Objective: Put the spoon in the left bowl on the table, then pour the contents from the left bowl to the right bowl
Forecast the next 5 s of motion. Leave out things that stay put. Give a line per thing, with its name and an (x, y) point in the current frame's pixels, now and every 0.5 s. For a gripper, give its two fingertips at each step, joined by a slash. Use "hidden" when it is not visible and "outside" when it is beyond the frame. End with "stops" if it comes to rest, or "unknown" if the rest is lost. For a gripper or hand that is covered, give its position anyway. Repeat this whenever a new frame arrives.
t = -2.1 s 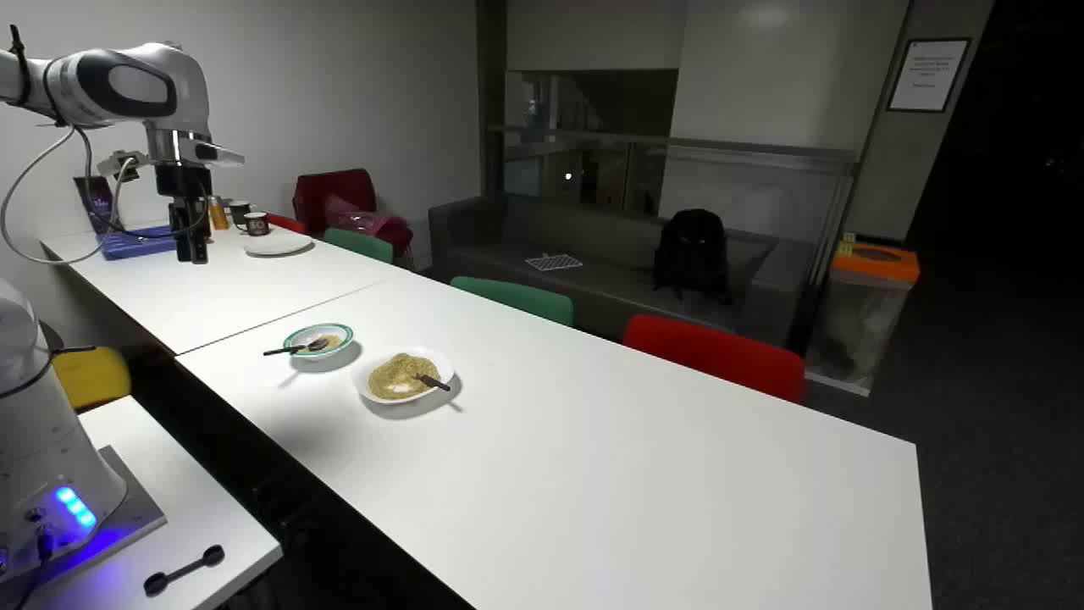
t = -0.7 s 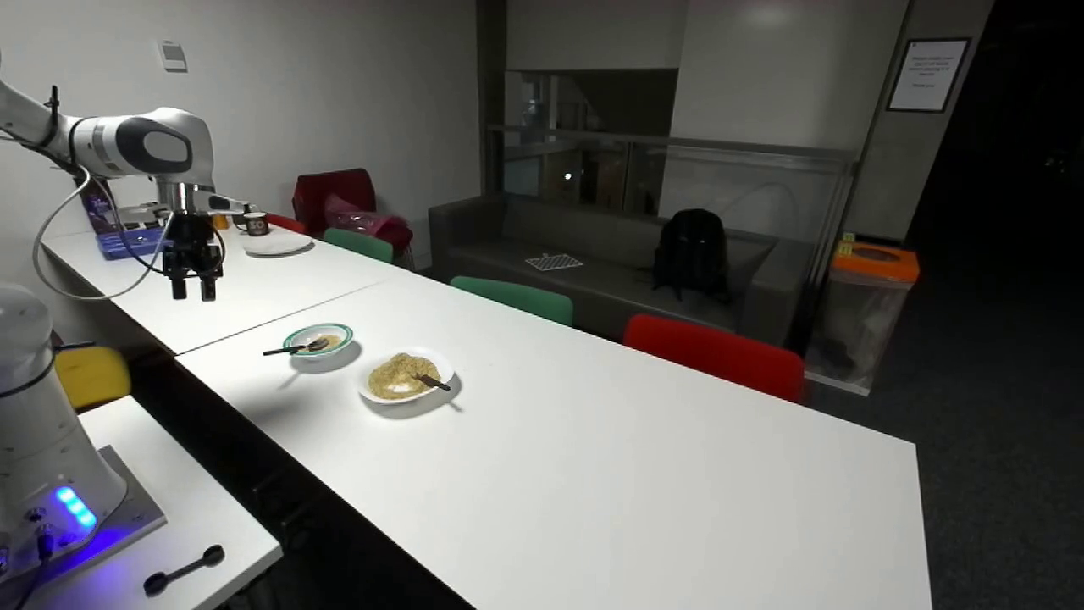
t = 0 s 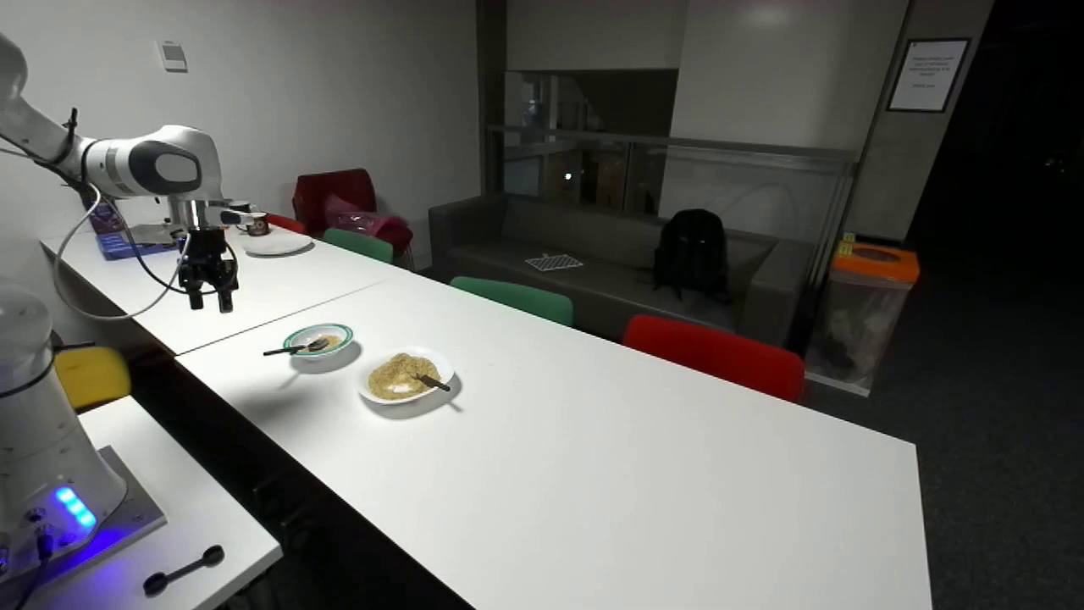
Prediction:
gripper: (228, 312)/(201, 310) (256, 328)/(230, 324) (273, 332)/(246, 328) (278, 337)/(251, 333) (293, 336)/(265, 335) (301, 342)/(274, 340) (296, 355)/(269, 353) (297, 357)/(269, 355) (301, 349)/(275, 347) (301, 350)/(279, 348) (301, 349)/(287, 348)

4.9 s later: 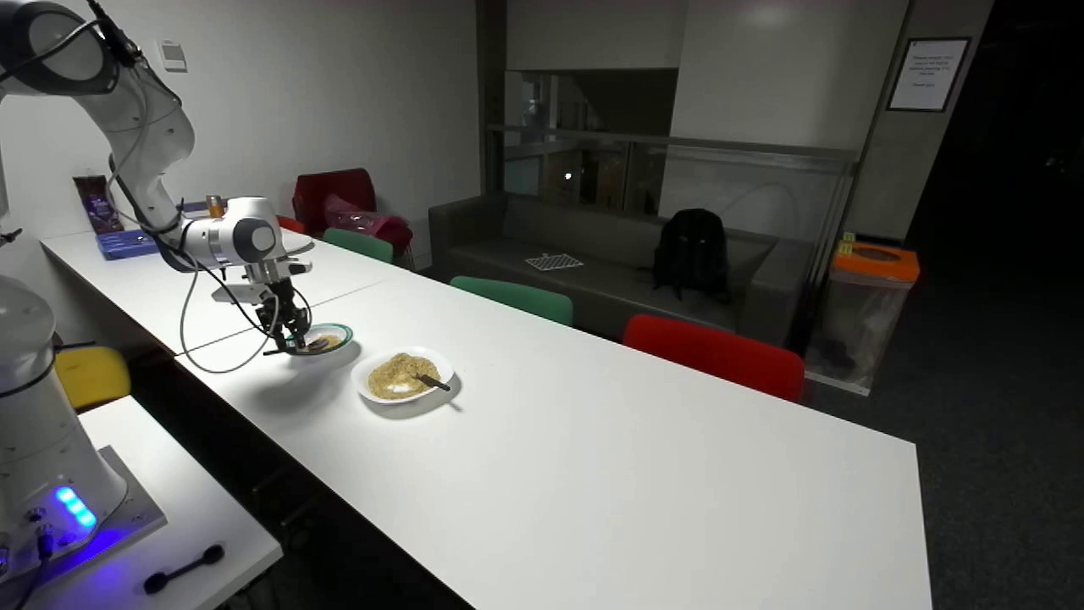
black-handled spoon: (298, 349) (300, 349) (301, 344) (299, 331) (297, 319) (295, 324) (288, 333) (292, 324) (294, 312) (289, 304) (285, 295)
gripper: (302, 349)/(284, 347) (297, 350)/(294, 349) (297, 350)/(294, 349) (298, 335)/(295, 335) (292, 316)/(288, 316) (295, 323)/(292, 324) (284, 336)/(281, 338) (292, 320)/(289, 323) (296, 317)/(294, 320) (291, 303)/(289, 307) (282, 293)/(281, 297)

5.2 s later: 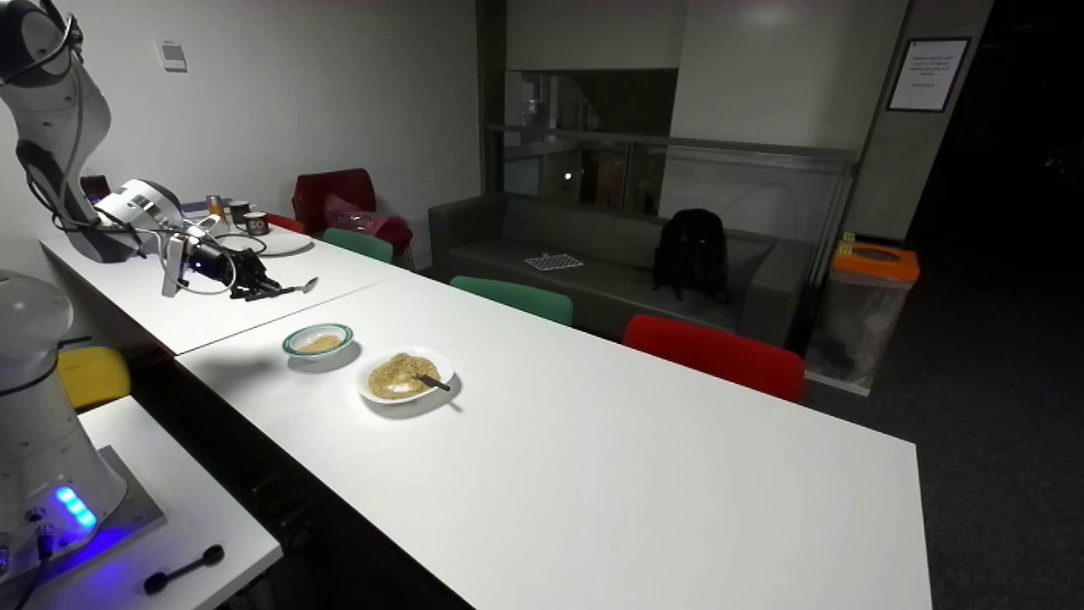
black-handled spoon: (283, 291) (273, 296) (264, 300) (265, 297) (267, 294) (268, 292) (267, 296) (265, 304) stops
gripper: (280, 290)/(279, 294) (274, 289)/(273, 293) (262, 299)/(260, 302) (260, 299)/(258, 301) (261, 294)/(259, 294) (263, 292)/(261, 292) (263, 297)/(262, 296) (262, 303)/(260, 302) (261, 315)/(259, 314) stops

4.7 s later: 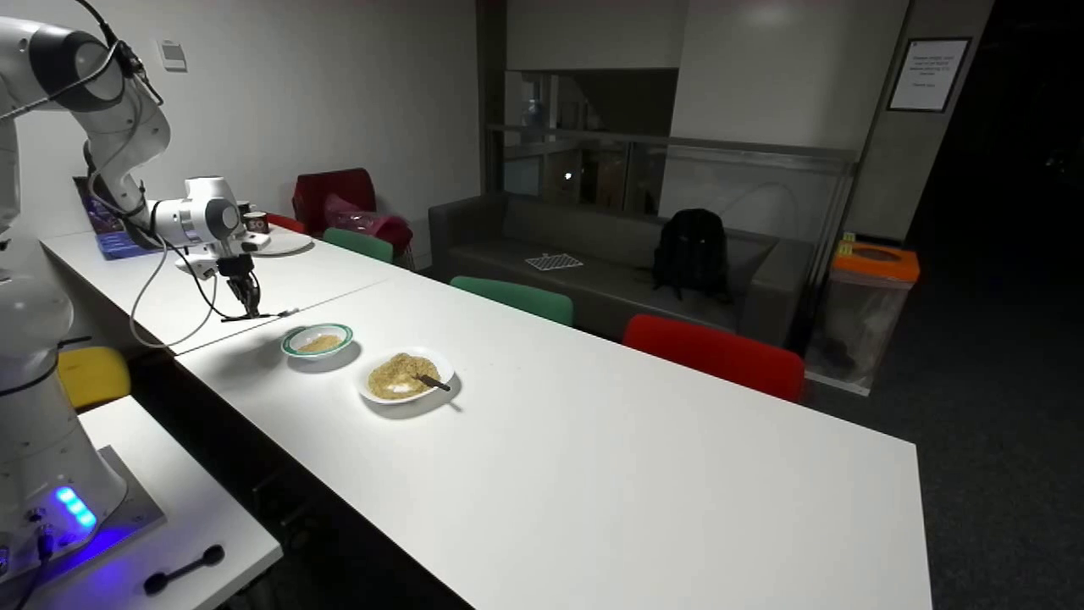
black-handled spoon: (261, 315) (269, 309) (276, 308) (276, 319) (276, 328) (278, 334) stops
gripper: (256, 317)/(254, 316) (264, 310)/(262, 309) (271, 309)/(269, 309) (270, 320)/(268, 319) (271, 330)/(269, 329) (274, 334)/(270, 332) (278, 332)/(265, 327) (283, 315)/(267, 309) (290, 318)/(275, 321) (295, 318)/(281, 328) (299, 322)/(286, 335)

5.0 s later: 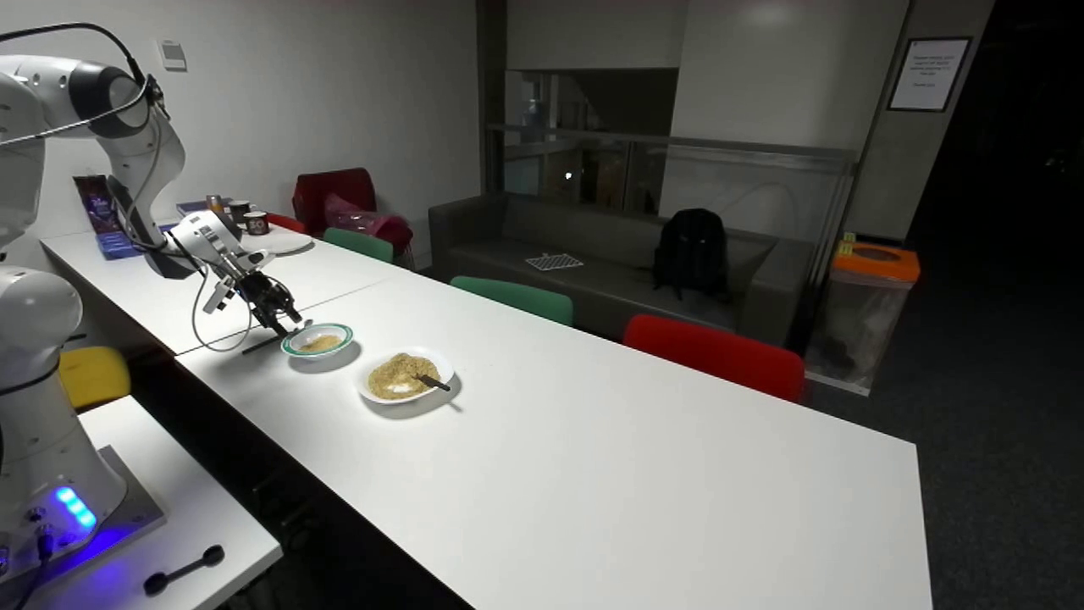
green-rimmed bowl: (318, 342) (318, 342) (318, 342) (321, 341) (323, 341) (323, 341) (324, 339) (327, 336) (330, 333) (334, 319) (339, 303)
gripper: (299, 322)/(286, 335) (308, 321)/(295, 337) (308, 322)/(297, 337) (306, 330)/(303, 335) (308, 327)/(306, 330) (308, 325)/(307, 328) (310, 327)/(309, 330) (313, 329)/(312, 332) (314, 322)/(313, 325) (316, 308)/(316, 310) (325, 289)/(324, 292)

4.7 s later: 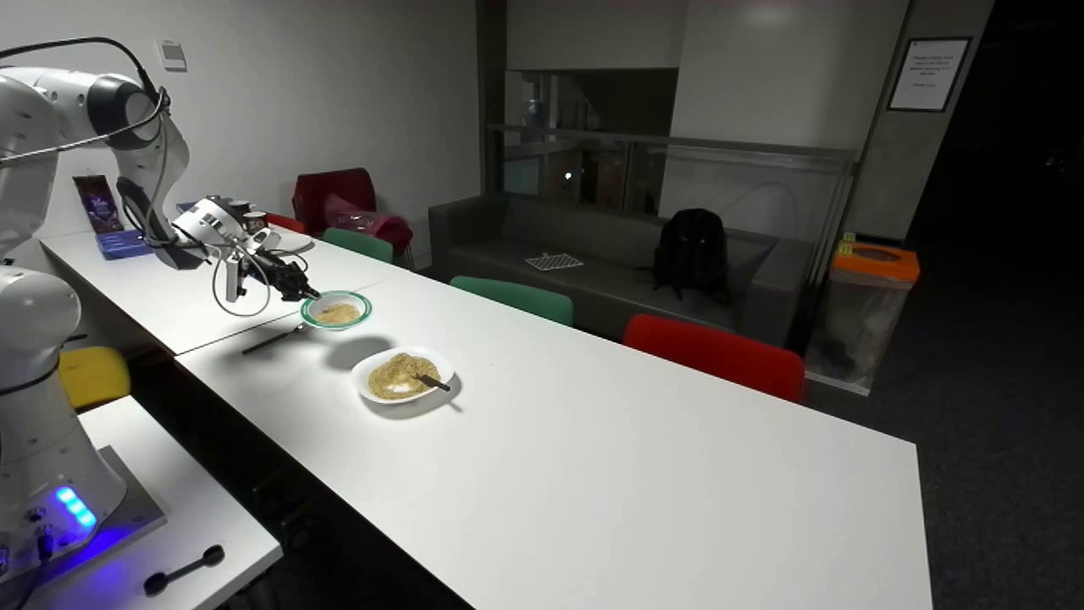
green-rimmed bowl: (337, 310) (340, 297) (344, 283) (341, 284) (342, 293) stops
gripper: (320, 298)/(319, 301) (329, 282)/(329, 285) (329, 269)/(328, 272) stops

